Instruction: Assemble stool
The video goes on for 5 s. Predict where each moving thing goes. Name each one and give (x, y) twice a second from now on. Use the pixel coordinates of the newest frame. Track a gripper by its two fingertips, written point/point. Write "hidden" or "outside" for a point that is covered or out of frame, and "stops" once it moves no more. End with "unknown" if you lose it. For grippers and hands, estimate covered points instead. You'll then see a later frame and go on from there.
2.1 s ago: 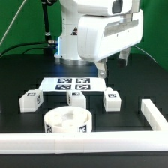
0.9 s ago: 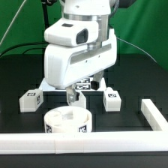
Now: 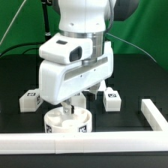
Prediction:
round white stool seat: (68, 122) (68, 122) (71, 121) (76, 122) (101, 123) (127, 123) (129, 123) stops
gripper: (70, 113)/(89, 102) (71, 121)/(89, 109) (76, 118)/(85, 112) (76, 118)/(85, 112) (108, 121)/(114, 115) (133, 121)/(138, 114) (131, 123)/(140, 113) (129, 124)/(140, 111) (124, 107)/(139, 96) (118, 103)/(139, 95) (109, 101)/(138, 100)

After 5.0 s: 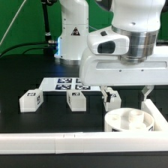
white stool leg: (112, 100) (112, 100) hidden hidden hidden hidden hidden (116, 86) (123, 86) (132, 84) (142, 83)
gripper: (109, 101)/(138, 100) (99, 98)/(127, 97) (98, 96)/(125, 94) (100, 97)/(127, 96) (103, 104)/(129, 102) (108, 102)/(124, 101) (110, 102)/(123, 101) (110, 83)/(124, 81) (116, 82)/(132, 80) (127, 72)/(143, 70) (133, 76)/(150, 74)

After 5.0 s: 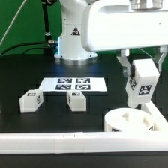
white stool leg: (142, 83) (140, 91) (137, 92) (129, 88) (128, 85) (146, 91) (141, 100) (141, 103) (141, 106) stops
gripper: (133, 76)/(150, 74) (132, 81)/(150, 79) (127, 83)/(145, 81) (122, 66)/(140, 64) (114, 76)/(132, 75) (137, 83)/(154, 82) (131, 90)/(148, 88) (131, 93)/(148, 92) (132, 97)/(148, 96) (127, 98)/(153, 96) (124, 99)/(155, 95)

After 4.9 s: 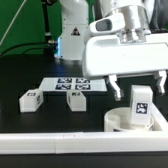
white stool leg: (141, 107) (141, 107) (141, 107) (141, 107) (141, 107) (142, 107) (144, 106) (146, 104) stops
gripper: (124, 99)/(155, 95) (126, 100)/(159, 96) (124, 102)/(158, 96) (125, 96)/(161, 93) (125, 99)/(161, 96) (127, 101)/(157, 101) (143, 102)/(145, 103) (147, 100)/(147, 100) (140, 95)/(166, 92) (131, 103)/(158, 94) (133, 103)/(155, 96)

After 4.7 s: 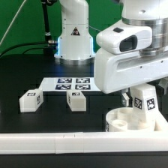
white stool leg: (145, 105) (147, 105) (149, 105) (149, 107) (149, 107) (149, 107) (151, 107) stops
gripper: (131, 104)/(157, 95) (136, 101)/(152, 98) (141, 101)/(158, 101) (145, 101)/(161, 105) (147, 100)/(159, 106) (154, 102)/(157, 110) (156, 97)/(164, 111) (156, 79)/outside (146, 85)/outside (141, 89)/outside (147, 100)/(165, 90)

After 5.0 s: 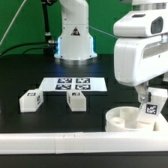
white stool leg: (151, 107) (151, 108) (151, 109) (151, 109) (150, 111) (143, 111) (138, 111) (139, 111) (142, 111) (141, 110) (139, 110)
gripper: (147, 100)/(165, 90) (150, 105)/(156, 94) (150, 103)/(156, 97) (146, 106)/(158, 101) (140, 104)/(159, 103) (136, 102)/(154, 104) (133, 101)/(145, 105) (138, 101)/(143, 107) (149, 102)/(142, 108) (150, 98)/(144, 108) (146, 87)/(161, 96)

